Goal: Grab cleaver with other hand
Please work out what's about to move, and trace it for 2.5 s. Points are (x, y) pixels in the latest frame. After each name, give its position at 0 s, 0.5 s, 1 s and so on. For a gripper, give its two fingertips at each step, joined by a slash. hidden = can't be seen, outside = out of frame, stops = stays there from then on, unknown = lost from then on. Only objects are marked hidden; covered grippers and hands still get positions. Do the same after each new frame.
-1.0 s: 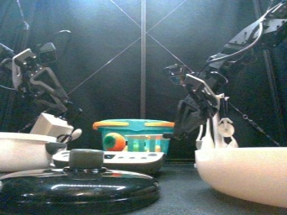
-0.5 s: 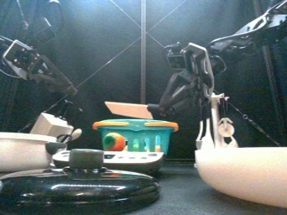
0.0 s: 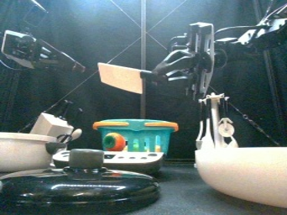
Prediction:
left gripper: (83, 72)/(85, 68) (88, 75)/(92, 70) (94, 77)/(99, 72) (100, 77)/(101, 74) stops
right gripper: (153, 82)/(152, 74) (152, 81)/(150, 72) (150, 81)/(149, 71) (149, 84)/(148, 75) (150, 86)/(149, 74) (149, 90)/(148, 71)

